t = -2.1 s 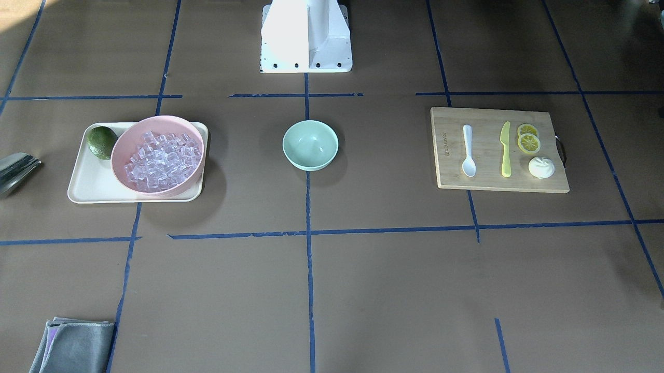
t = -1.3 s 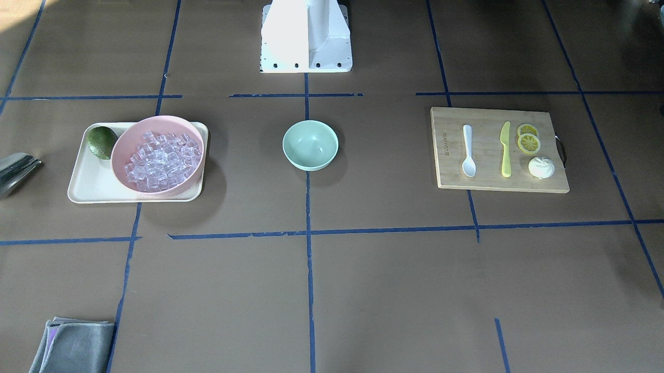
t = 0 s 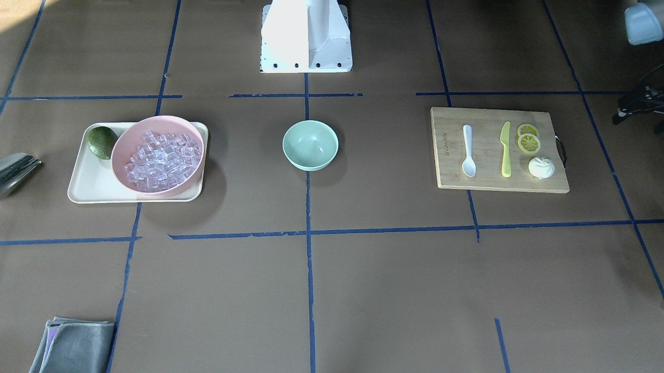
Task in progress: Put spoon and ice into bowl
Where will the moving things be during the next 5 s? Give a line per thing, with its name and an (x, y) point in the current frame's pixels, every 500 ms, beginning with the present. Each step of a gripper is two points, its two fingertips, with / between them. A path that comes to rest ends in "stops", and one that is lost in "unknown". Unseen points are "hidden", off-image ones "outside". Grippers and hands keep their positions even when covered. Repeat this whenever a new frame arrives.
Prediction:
white plastic spoon: (468, 152) (468, 152) (468, 152) (468, 152) (468, 152) (468, 152) (468, 152) (469, 152) (453, 147) (418, 138) (376, 122)
robot's left gripper: (655, 131)/(617, 122) (575, 146)/(540, 136) (509, 155)/(475, 145) (487, 156)/(456, 148) (485, 156)/(458, 150) (483, 157)/(460, 152) (482, 158)/(461, 153) (478, 158)/(465, 155) (472, 156)/(467, 155) (446, 149)/(441, 148) (378, 123)/(373, 124)

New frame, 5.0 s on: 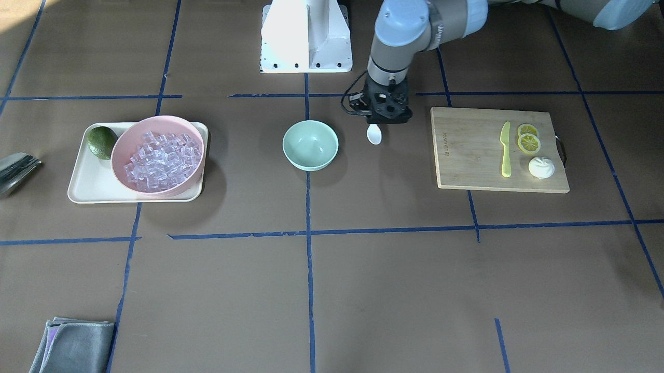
white plastic spoon: (372, 120) (345, 124) (318, 128) (310, 132) stops
robot's left gripper: (375, 122)/(369, 123) (325, 124)/(320, 124) (316, 129)/(311, 129) (308, 135)/(303, 135) (313, 138)/(299, 138) (322, 139)/(299, 140) (378, 132)/(353, 133) (428, 122)/(403, 120) stops
robot's right gripper: outside outside outside outside outside outside (61, 126)/(21, 131) (149, 137)/(109, 141) (181, 147)/(143, 150) (183, 151)/(150, 154) (181, 154)/(151, 156)

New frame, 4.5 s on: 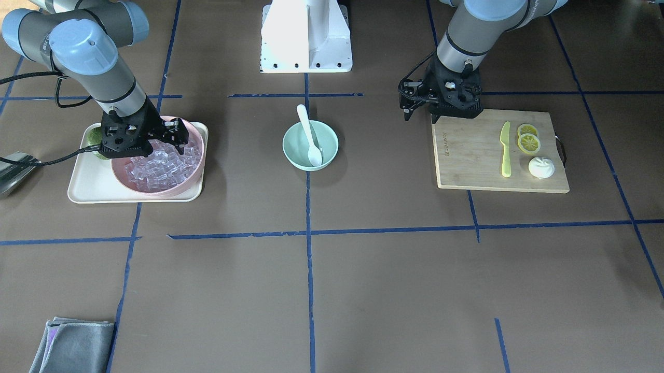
clear ice cube: (164, 156) (164, 156) (164, 156) (193, 147) (251, 129) (298, 141) (302, 148) (304, 155) (305, 161) stops
robot's left gripper: (433, 121)/(408, 119) (432, 121)/(407, 119) (437, 120)/(403, 117) (440, 120)/(402, 116) (442, 119)/(403, 115) (443, 119)/(405, 115) (443, 119)/(405, 115) (443, 119)/(405, 115) (471, 127)/(432, 123) (556, 136)/(514, 129) outside/(625, 138)
robot's right gripper: (183, 151)/(149, 154) (181, 154)/(151, 156) (171, 156)/(159, 157) (185, 150)/(175, 150) (259, 127)/(250, 127) (306, 139)/(297, 139) (317, 145)/(308, 145) (327, 143)/(300, 144) (268, 140)/(233, 139) (128, 148)/(90, 151) (13, 141)/outside

